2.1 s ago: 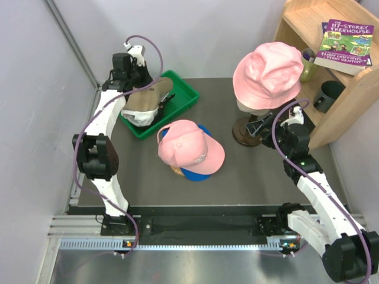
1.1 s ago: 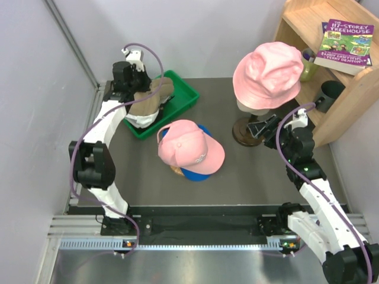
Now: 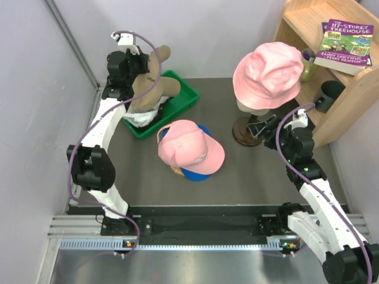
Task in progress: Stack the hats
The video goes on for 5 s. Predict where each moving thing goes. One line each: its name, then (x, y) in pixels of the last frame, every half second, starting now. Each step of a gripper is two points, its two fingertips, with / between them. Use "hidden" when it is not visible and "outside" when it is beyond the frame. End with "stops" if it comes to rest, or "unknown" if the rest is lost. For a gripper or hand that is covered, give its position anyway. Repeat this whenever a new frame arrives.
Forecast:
tan cap with lettering: (149, 80) (150, 95) (150, 98) (151, 102) (149, 103) (144, 102) (141, 100) stops
tan cap with black strap: (153, 94) (152, 98) (152, 101) (153, 104) (151, 104) (147, 102) stops
robot's left gripper: (146, 55)/(147, 55) (148, 73)/(149, 73) (145, 57)/(145, 57) (150, 70)/(150, 70) (147, 87)/(162, 87) (130, 77)/(151, 76) (113, 96)/(129, 92) (119, 95)/(127, 92) (126, 80)/(126, 80) (120, 78)/(129, 75) (121, 123)/(133, 116)
robot's right gripper: (250, 125)/(262, 132) (251, 125)/(263, 131) (251, 125)/(264, 132) (251, 126)/(264, 133) (249, 129)/(261, 136) (247, 128)/(259, 135) (245, 129)/(258, 135) (245, 129)/(258, 135) (245, 128)/(257, 135) (244, 128)/(256, 135) (241, 128)/(253, 135)

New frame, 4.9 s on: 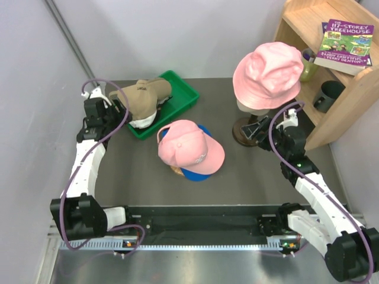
white baseball cap: (141, 114) (142, 113) (142, 111) (139, 108) (128, 105) (128, 101) (139, 92) (145, 93) (144, 94) (152, 105) (162, 131)
tan cap with lettering: (139, 99) (140, 99) (141, 97) (144, 90) (144, 94) (144, 96) stops
tan cap with black strap: (145, 101) (146, 99) (147, 98) (150, 91) (150, 96) (150, 97) stops
robot's left gripper: (119, 121)/(132, 114) (131, 127)/(141, 120) (137, 120)/(137, 120) (131, 100)/(131, 100) (123, 89)/(123, 89) (116, 84)/(116, 84) (120, 64)/(120, 64) (127, 63)/(127, 63) (127, 63)/(127, 63) (130, 67)/(130, 67) (98, 77)/(111, 59)
robot's right gripper: (242, 128)/(254, 134) (244, 127)/(255, 133) (243, 128)/(255, 134) (242, 127)/(254, 134) (243, 127)/(255, 133) (238, 127)/(251, 130) (188, 135)/(202, 124) (178, 123)/(195, 109) (165, 126)/(176, 112) (165, 122)/(165, 122) (181, 139)/(181, 139)

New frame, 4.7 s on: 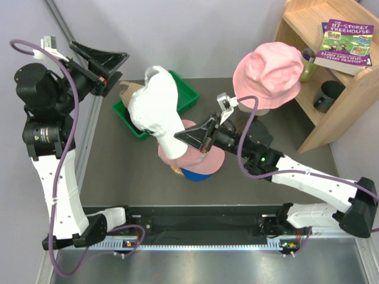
white baseball cap: (158, 111) (165, 149) (183, 151) (188, 151) (191, 152) (192, 153) (193, 152) (194, 151) (193, 150) (190, 150) (189, 149)
robot's left gripper: (119, 72)/(125, 54) (91, 92)/(108, 75) (91, 99)/(108, 82) (118, 128)/(133, 113) (150, 130)/(162, 123) (160, 125)/(170, 122) (160, 127)/(170, 126) (163, 125)/(173, 125) (167, 123)/(175, 123) (173, 122)/(173, 122) (171, 121)/(171, 121)
robot's right gripper: (175, 134)/(175, 134) (182, 156)/(182, 156) (207, 156)/(207, 156) (215, 161)/(215, 161) (216, 157)/(216, 158) (216, 156)/(216, 157) (218, 151)/(218, 152) (218, 148)/(218, 150) (218, 147)/(218, 149) (220, 149)/(220, 154) (213, 162)/(215, 165)

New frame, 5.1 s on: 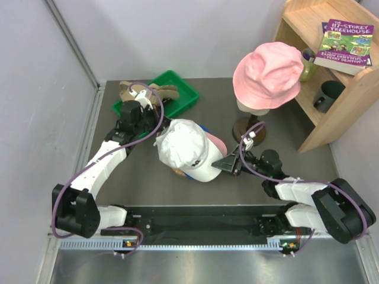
robot's left gripper: (171, 121)/(171, 121) (169, 121)/(169, 121) (169, 121)/(169, 121) (169, 128)/(169, 128) (166, 129)/(166, 129) (129, 131)/(147, 124) (112, 119)/(132, 110) (123, 110)/(139, 103) (122, 98)/(135, 91) (131, 94)/(131, 94) (119, 90)/(130, 82)
robot's right gripper: (212, 164)/(214, 166) (210, 166)/(210, 166) (212, 161)/(212, 161) (218, 163)/(218, 163) (217, 161)/(217, 161) (218, 159)/(221, 162) (228, 154)/(237, 161) (242, 144)/(253, 152) (241, 139)/(252, 148) (241, 136)/(252, 144) (242, 135)/(253, 143)

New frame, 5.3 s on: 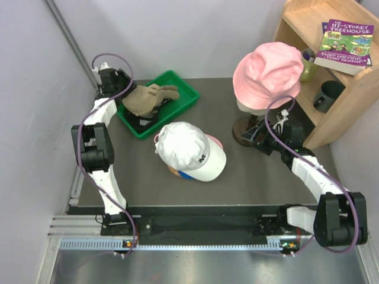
tan cap with lettering: (145, 98) (144, 98) (138, 85) (134, 94) (156, 101) (157, 97) (153, 99) (148, 102) (147, 103) (145, 100) (142, 94)
tan cap with black strap: (149, 99) (149, 98) (143, 88) (137, 98) (159, 103) (161, 100) (157, 103) (153, 106) stops
black cap: (145, 114) (145, 114) (145, 114) (145, 114) (150, 110) (155, 106) hidden hidden hidden hidden hidden
robot's left gripper: (128, 89)/(135, 82) (131, 84)/(131, 84) (128, 59)/(128, 59) (148, 73)/(148, 73) (176, 91)/(176, 91) (174, 81)/(185, 81) (156, 65)/(170, 64) (153, 78)/(158, 77) (119, 91)/(132, 84) (128, 99)/(132, 97) (130, 87)/(130, 87)

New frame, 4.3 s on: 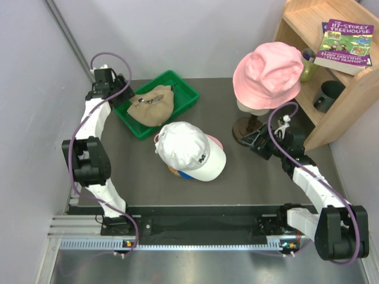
tan cap with lettering: (147, 103) (143, 96) (139, 90) (140, 57) (167, 73) (188, 120) (203, 170) (204, 172) (205, 173) (202, 184) (208, 185)
robot's left gripper: (124, 101)/(134, 94) (130, 95)/(130, 95) (127, 70)/(127, 70) (121, 30)/(121, 30) (153, 41)/(153, 41) (188, 97)/(188, 97) (207, 144)/(207, 144) (204, 142)/(204, 142) (213, 151)/(213, 151) (220, 169)/(220, 169) (223, 176)/(223, 176)
robot's right gripper: (241, 139)/(250, 148) (240, 139)/(249, 148) (239, 140)/(248, 149) (240, 136)/(250, 144) (256, 106)/(264, 112) (229, 102)/(226, 109) (229, 116)/(226, 131) (235, 137)/(236, 154) (228, 137)/(230, 155) (225, 151)/(230, 163) (229, 164)/(229, 164)

